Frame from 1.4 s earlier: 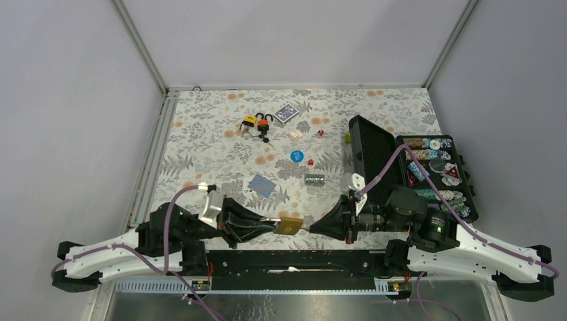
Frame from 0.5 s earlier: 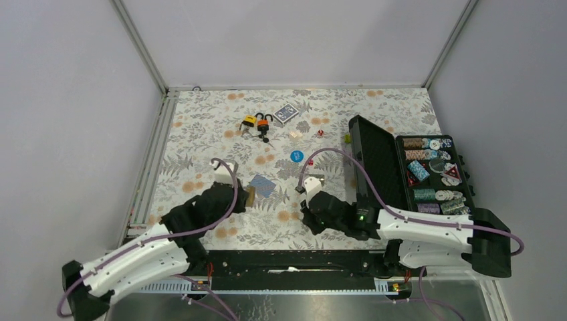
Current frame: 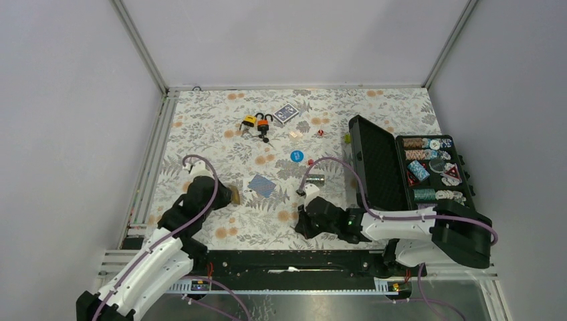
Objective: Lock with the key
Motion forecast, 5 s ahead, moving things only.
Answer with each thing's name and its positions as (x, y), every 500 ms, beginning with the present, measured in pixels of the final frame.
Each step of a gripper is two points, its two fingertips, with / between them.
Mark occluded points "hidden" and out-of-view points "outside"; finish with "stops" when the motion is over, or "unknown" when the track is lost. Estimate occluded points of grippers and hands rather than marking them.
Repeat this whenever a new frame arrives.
brass padlock: (230, 195) (227, 199) (224, 202) (221, 205) stops
robot's left gripper: (229, 191)/(230, 190) (219, 193)/(222, 191) (210, 198)/(220, 190) (207, 207)/(224, 191) (204, 214)/(222, 196) (202, 216)/(220, 196) (201, 189)/(224, 174) (204, 193)/(228, 183) stops
robot's right gripper: (296, 228)/(296, 228) (291, 226)/(301, 221) (298, 223)/(311, 215) (300, 220)/(314, 211) (298, 212)/(314, 204) (300, 214)/(316, 205) (282, 187)/(299, 179) (259, 138)/(276, 135) (259, 130)/(275, 129) (260, 127)/(276, 126) (256, 127)/(272, 125)

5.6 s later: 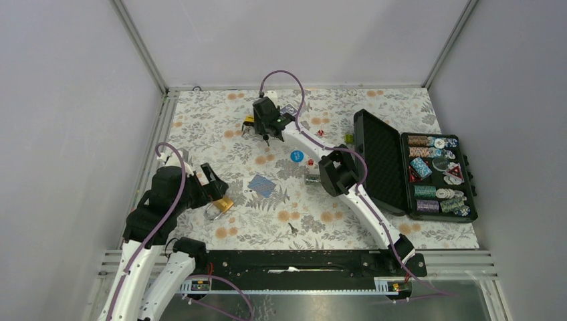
orange padlock: hidden hidden hidden (268, 137) hidden hidden hidden hidden hidden (284, 170) (298, 197)
black-headed keys: (267, 138) (268, 138) hidden hidden (279, 153) (277, 153) (277, 153) (276, 153) (286, 163) hidden hidden
robot's left gripper: (203, 193)/(227, 185) (203, 193)/(227, 185) (203, 193)/(227, 185) (203, 193)/(227, 185) (203, 193)/(227, 185) (203, 193)/(227, 185) (203, 193)/(227, 185) (203, 193)/(227, 185) (198, 179)/(223, 178) (218, 166)/(237, 185) (243, 164)/(250, 191)
robot's right gripper: (260, 127)/(271, 126) (265, 130)/(274, 129) (268, 135)/(272, 134) (276, 146)/(279, 145) (265, 148)/(281, 143) (262, 145)/(280, 139) (264, 146)/(279, 141) (266, 143)/(276, 140) (272, 157)/(282, 151) (285, 178)/(291, 168) (304, 207)/(305, 195)

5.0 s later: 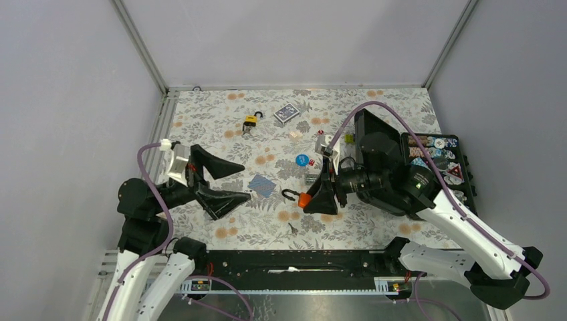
orange padlock: (299, 199) (307, 207) (313, 209) (313, 208) (314, 209) (314, 208) (308, 204) (303, 197) stops
robot's left gripper: (245, 166)/(251, 192) (289, 182)/(291, 205) (301, 192)/(301, 211) (303, 201)/(303, 211) (307, 204)/(306, 207) (306, 203)/(306, 204) (302, 201)/(302, 202) (292, 195)/(292, 196) stops
robot's right gripper: (304, 209)/(306, 196) (312, 218)/(313, 204) (317, 220)/(317, 206) (317, 219)/(317, 204) (317, 219)/(317, 205) (316, 219)/(317, 203) (319, 218)/(322, 191) (313, 207)/(317, 179) (310, 206)/(312, 177) (306, 204)/(307, 183) (306, 203)/(306, 190)

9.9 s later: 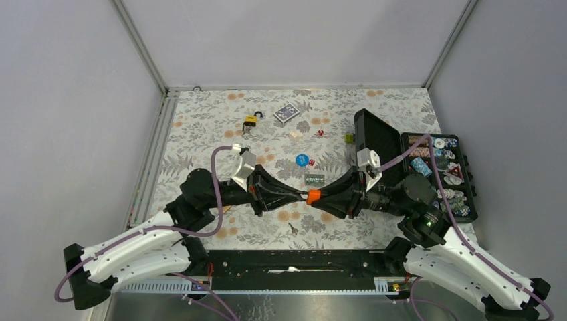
orange padlock: (310, 197) (310, 197) (308, 195) (307, 191) (308, 189) (309, 191) (310, 192) (308, 209) (302, 209) (299, 208) (299, 206)
black-headed keys: hidden hidden hidden hidden hidden hidden hidden (326, 221) (321, 216) (318, 213) (317, 211)
robot's left gripper: (301, 195)/(301, 196) (299, 194)/(299, 195) (298, 192)/(298, 194) (298, 190)/(299, 191) (300, 188)/(300, 189) (307, 191)/(307, 192) (308, 192)/(308, 194) (305, 208)/(306, 209) (295, 205)/(295, 206) stops

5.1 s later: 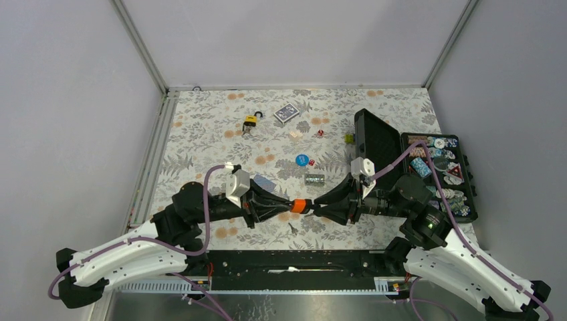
orange padlock: (299, 206) (297, 207) (292, 205) (271, 190) (252, 182) (241, 195) (240, 212) (244, 216) (249, 221) stops
black-headed keys: (317, 211) (316, 214) (313, 215) (311, 215) (304, 222) (302, 232) stops
robot's left gripper: (291, 204)/(291, 205) (290, 204)/(291, 205) (285, 204)/(286, 205) (264, 181)/(265, 182) (247, 182)/(248, 183) (235, 192)/(236, 192) (220, 199)/(233, 194) (221, 186)/(245, 180) (229, 137)/(253, 130) (240, 125)/(262, 122) (240, 122)/(260, 120)
robot's right gripper: (313, 210)/(313, 201) (312, 208)/(312, 208) (313, 209)/(313, 209) (312, 201)/(312, 201) (305, 220)/(305, 220) (301, 224)/(305, 222) (302, 221)/(306, 218) (305, 221)/(310, 217) (308, 218)/(313, 214) (319, 221)/(325, 217) (324, 223)/(330, 219)

